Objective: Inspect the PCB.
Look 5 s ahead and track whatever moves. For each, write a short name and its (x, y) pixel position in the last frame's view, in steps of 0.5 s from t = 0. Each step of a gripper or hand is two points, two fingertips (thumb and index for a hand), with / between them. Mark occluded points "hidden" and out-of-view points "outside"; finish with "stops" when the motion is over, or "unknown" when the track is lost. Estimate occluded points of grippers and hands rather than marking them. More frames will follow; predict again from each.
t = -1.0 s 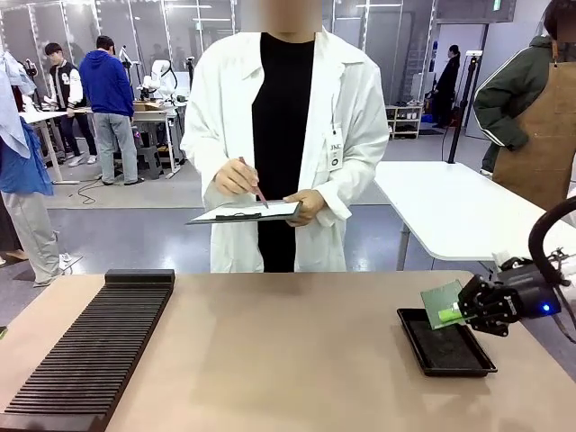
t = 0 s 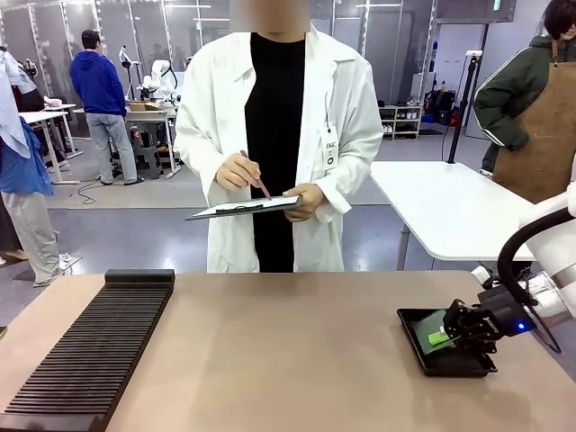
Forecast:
green circuit board: (437, 333) (439, 336) (445, 338) (445, 338) (445, 344) stops
clipboard with white paper: (248, 208) (274, 210) (301, 211) (312, 219) (299, 228) (289, 224) (278, 220) (278, 216) (285, 211) (291, 209) (296, 209)
dark red pen: (256, 175) (277, 175) (285, 179) (276, 186) (244, 187) (242, 184) (239, 182) (250, 187) (270, 198) (285, 205) (295, 209)
hand on the left: (259, 172)/(258, 179) (280, 170)/(279, 179) (289, 173)/(287, 182) (279, 179)/(278, 188) (248, 182)/(246, 190) (244, 180)/(245, 188) (241, 178)/(243, 187) (254, 184)/(253, 193) (278, 196)/(272, 204) (270, 200)/(262, 211) (248, 198)/(239, 214)
hand on the right: (284, 194)/(284, 211) (304, 195)/(305, 215) (325, 196)/(325, 216) (329, 201)/(330, 217) (313, 203)/(313, 220) (310, 202)/(309, 219) (306, 200)/(306, 218) (307, 198)/(308, 217) (313, 196)/(312, 215) (317, 197)/(316, 217) (320, 199)/(319, 220)
robot's right gripper: (437, 348)/(430, 339) (449, 348)/(425, 322) (459, 339)/(430, 316) (465, 319)/(435, 297) (465, 313)/(435, 292) (467, 312)/(436, 291) (466, 312)/(436, 291) (490, 294)/(464, 264) outside/(574, 230) outside outside

